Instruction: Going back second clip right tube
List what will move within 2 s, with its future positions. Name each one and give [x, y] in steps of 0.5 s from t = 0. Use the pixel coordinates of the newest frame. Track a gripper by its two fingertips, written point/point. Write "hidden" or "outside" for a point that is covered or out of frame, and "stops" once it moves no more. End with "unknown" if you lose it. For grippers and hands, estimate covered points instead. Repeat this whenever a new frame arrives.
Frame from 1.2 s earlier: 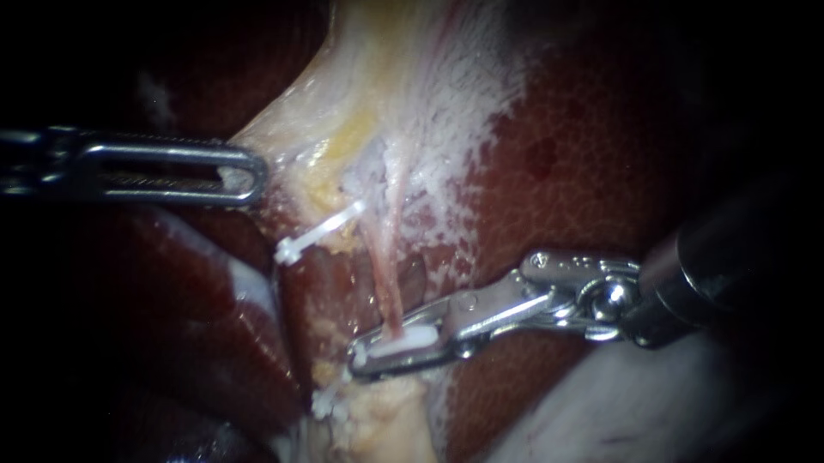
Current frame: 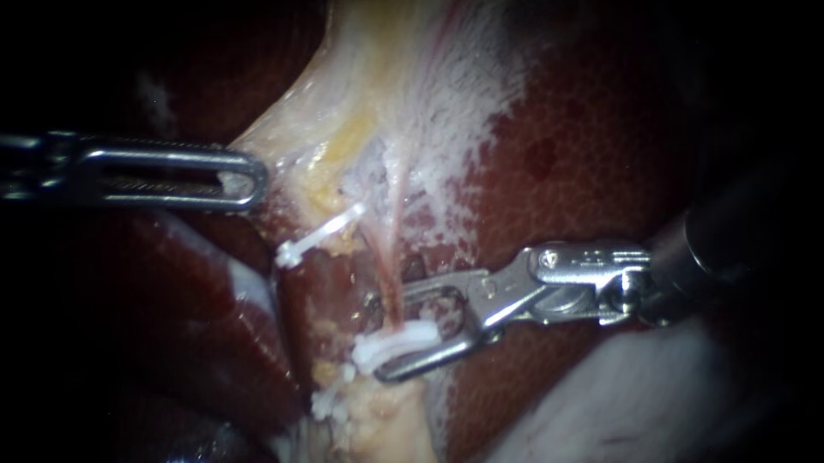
pale gallbladder tissue: [354, 118] [355, 117] [356, 116] [364, 117] [376, 118]
thin pink tube: [389, 275] [392, 274] [394, 273] [402, 273] [412, 273]
white surgical clip: [319, 235] [320, 234] [321, 233] [339, 235] [368, 240]
left gripper: [264, 174]/[261, 186] [266, 172]/[263, 185] [267, 170]/[265, 183] [290, 176]/[287, 189] [326, 187]/[324, 199]
right gripper: [371, 297]/[379, 374] [420, 270]/[428, 353] [470, 242]/[478, 331] [496, 234]/[506, 325] [508, 237]/[518, 329]

